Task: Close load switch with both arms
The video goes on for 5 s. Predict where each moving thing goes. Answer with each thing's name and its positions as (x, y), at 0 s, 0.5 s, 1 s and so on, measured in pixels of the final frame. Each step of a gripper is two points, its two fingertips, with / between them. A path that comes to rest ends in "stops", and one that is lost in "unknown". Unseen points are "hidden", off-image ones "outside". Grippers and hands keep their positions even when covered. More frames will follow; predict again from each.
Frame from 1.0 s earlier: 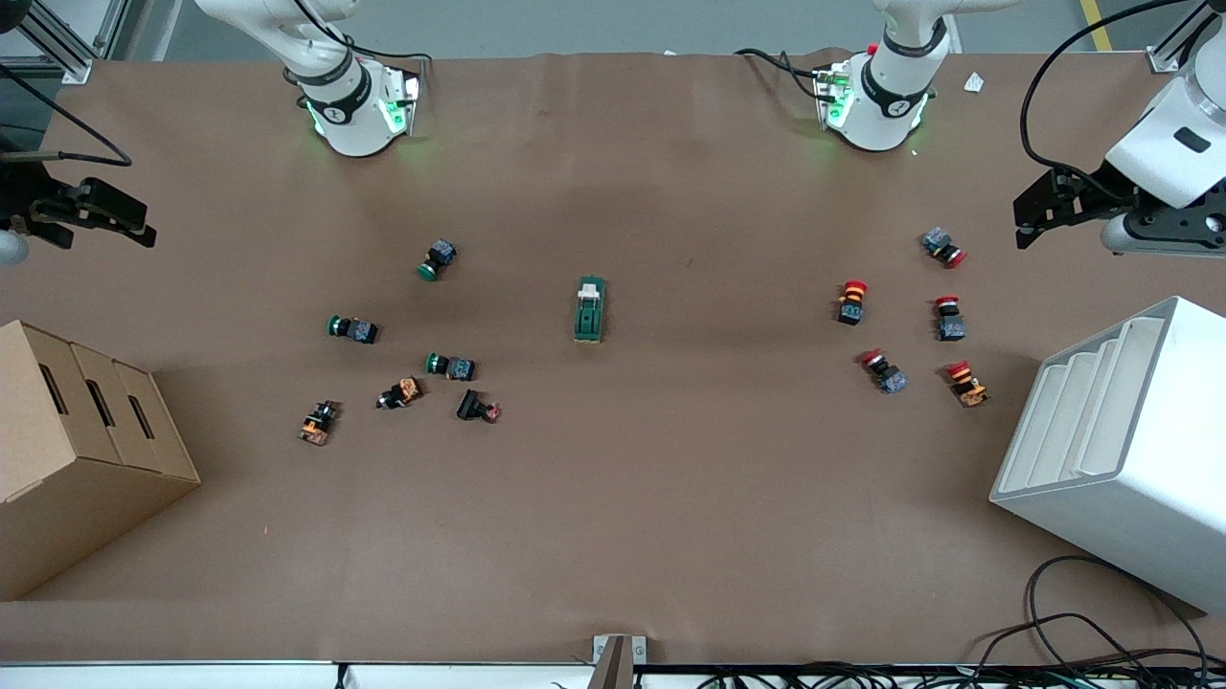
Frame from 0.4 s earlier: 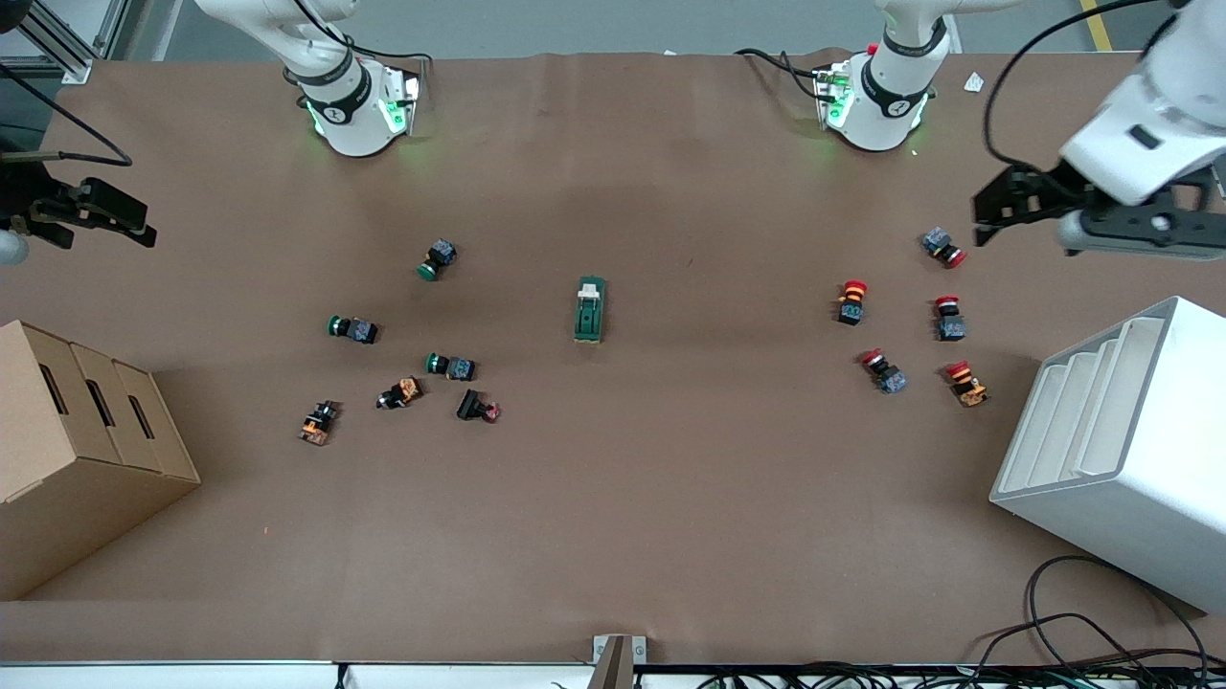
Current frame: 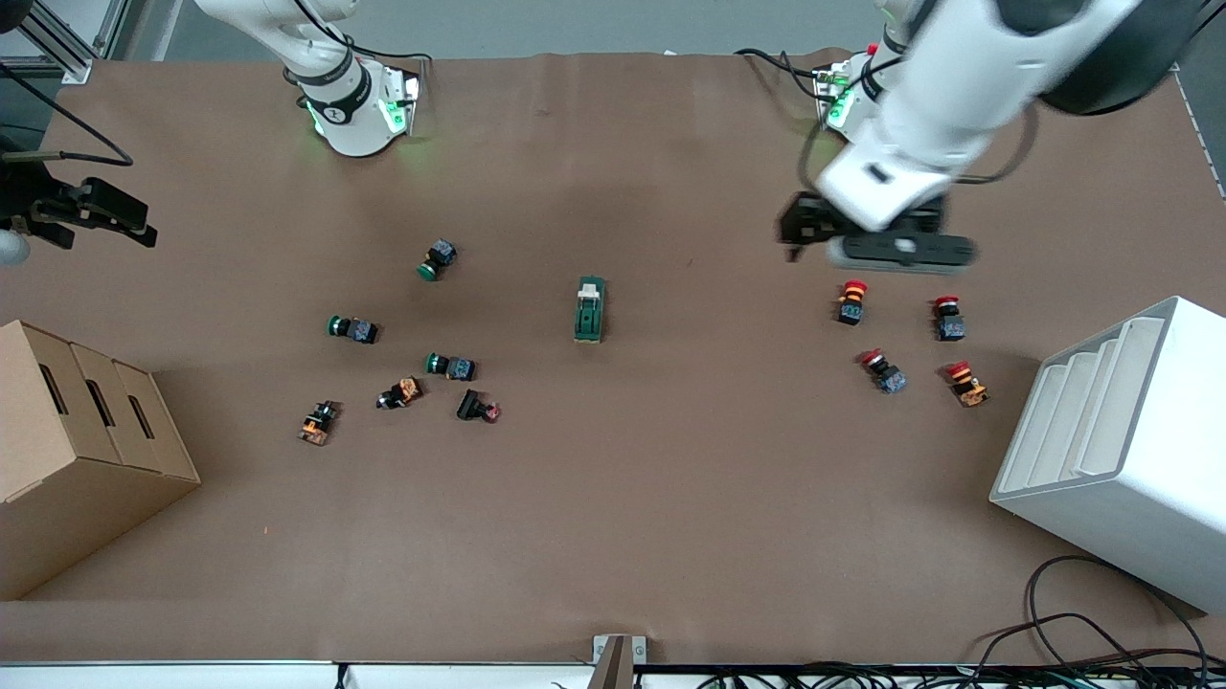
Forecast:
robot's left gripper: (798, 256)/(872, 261) (656, 247)/(720, 246) (577, 247)/(631, 239) (563, 255)/(611, 249) (562, 266)/(609, 265) (568, 280)/(614, 282) (570, 285)/(616, 287) (572, 288)/(618, 290) (573, 290)/(619, 292) stops
robot's right gripper: (74, 241)/(151, 239) (75, 239)/(152, 237) (99, 270)/(171, 269) (177, 314)/(239, 324) (409, 304)/(455, 333) (540, 299)/(576, 331) (573, 288)/(609, 316) (584, 286)/(620, 313) (585, 288)/(619, 318) (587, 324)/(620, 356) (591, 328)/(624, 360)

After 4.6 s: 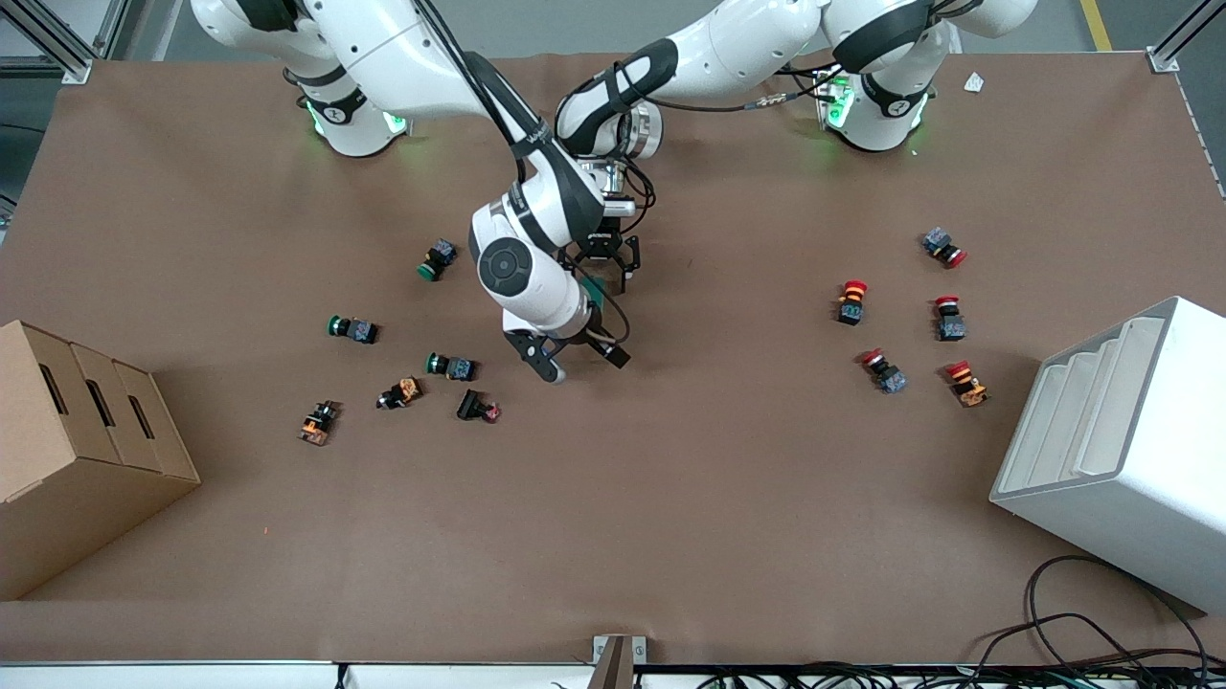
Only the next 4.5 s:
robot's left gripper: (575, 294)/(622, 295) (578, 297)/(624, 298) (577, 298)/(623, 298) (555, 288)/(605, 278) (573, 286)/(632, 264) (707, 321)/(775, 294) (839, 316)/(914, 292) (918, 307)/(994, 296) (961, 286)/(1037, 283) (989, 269)/(1064, 270)
robot's right gripper: (589, 325)/(622, 357) (590, 329)/(624, 360) (505, 361)/(548, 387) (283, 380)/(339, 391) (155, 364)/(220, 372) (124, 364)/(189, 372) (149, 348)/(216, 352) (121, 318)/(191, 323) (92, 258)/(165, 262) (77, 228)/(151, 232)

